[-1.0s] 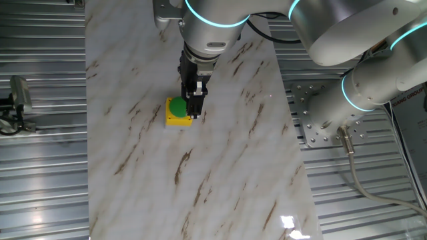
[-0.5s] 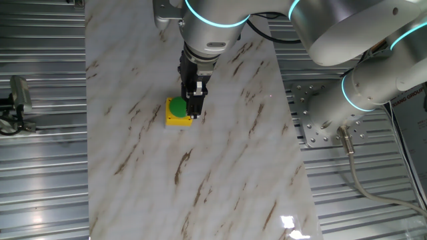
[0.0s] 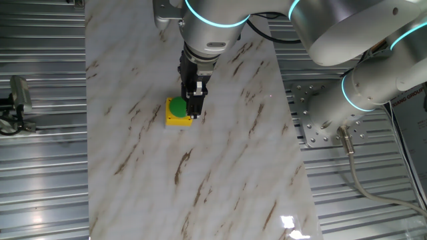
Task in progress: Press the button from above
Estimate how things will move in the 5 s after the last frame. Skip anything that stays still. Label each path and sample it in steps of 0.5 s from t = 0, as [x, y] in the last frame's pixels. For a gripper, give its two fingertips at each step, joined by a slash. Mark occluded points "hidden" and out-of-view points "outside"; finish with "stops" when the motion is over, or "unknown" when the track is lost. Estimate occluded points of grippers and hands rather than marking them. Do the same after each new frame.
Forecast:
gripper: [189, 111]/[184, 75] [188, 111]/[183, 76] [187, 104]/[184, 86] [186, 96]/[186, 94] [185, 95]/[185, 95] [185, 95]/[185, 95] [185, 96]/[185, 96] [184, 96]/[184, 96] [182, 97]/[182, 97] [180, 99]/[180, 99] [178, 103]/[178, 103]

